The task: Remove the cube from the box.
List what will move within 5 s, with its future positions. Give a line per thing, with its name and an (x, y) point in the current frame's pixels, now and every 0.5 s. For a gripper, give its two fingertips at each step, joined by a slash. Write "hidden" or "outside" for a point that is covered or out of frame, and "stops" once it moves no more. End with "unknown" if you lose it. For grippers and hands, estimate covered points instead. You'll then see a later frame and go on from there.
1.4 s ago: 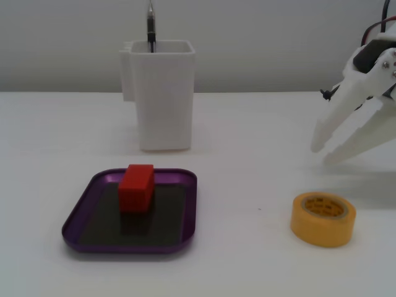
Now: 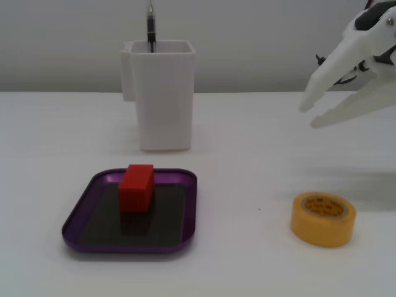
red block: (137, 188) (137, 188) (137, 188) (136, 188) (132, 186) (167, 128) (202, 70) (238, 12) (256, 68) (275, 124) (288, 170)
white robot gripper: (302, 110)/(312, 125) (264, 67)/(285, 89) (139, 116)/(197, 147) (89, 192)/(150, 211) (95, 179)/(152, 199) (134, 124)/(186, 141) (173, 69)/(220, 84) (212, 14)/(254, 27) (234, 69)/(274, 78) (256, 124)/(295, 129) (276, 167)/(314, 171)

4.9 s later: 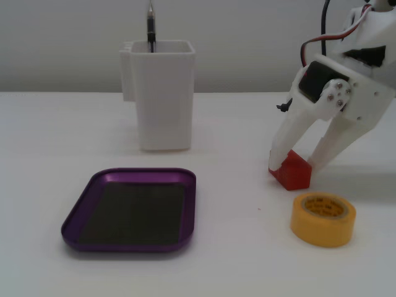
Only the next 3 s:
red block: (290, 170) (281, 170) (273, 170) (266, 170) stops
white robot gripper: (273, 168)/(311, 170) (287, 163)/(323, 172) (300, 158)/(334, 174) (311, 154)/(344, 176) (321, 160)/(344, 176) (335, 169)/(345, 176) (335, 169)/(345, 176)

